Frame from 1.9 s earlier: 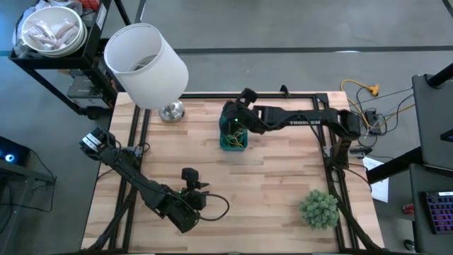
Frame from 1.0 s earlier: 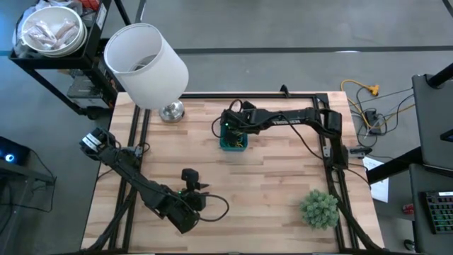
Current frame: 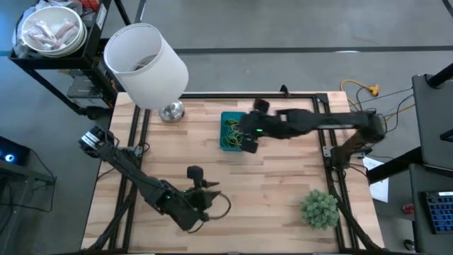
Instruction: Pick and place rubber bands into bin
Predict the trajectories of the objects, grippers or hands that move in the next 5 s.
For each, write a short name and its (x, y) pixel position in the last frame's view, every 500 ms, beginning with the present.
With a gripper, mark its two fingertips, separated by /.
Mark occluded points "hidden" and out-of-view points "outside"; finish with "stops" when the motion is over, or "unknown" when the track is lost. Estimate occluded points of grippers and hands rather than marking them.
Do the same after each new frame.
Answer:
robot's left gripper: (218, 183)/(219, 190) (240, 172)/(238, 179) (235, 144)/(234, 152) (201, 139)/(200, 147) (181, 143)/(181, 150) (164, 147)/(164, 154) (170, 153)/(169, 160) (172, 153)/(172, 160) (173, 154)/(173, 160) (173, 154)/(173, 160) (178, 153)/(177, 160)
robot's right gripper: (240, 126)/(241, 121) (274, 144)/(275, 139) (290, 156)/(290, 151) (301, 164)/(300, 159) (298, 167)/(297, 163) (303, 165)/(301, 160) (300, 169)/(299, 166) (303, 180)/(302, 177) (296, 169)/(295, 166) (291, 161)/(290, 158) (287, 156)/(286, 153)

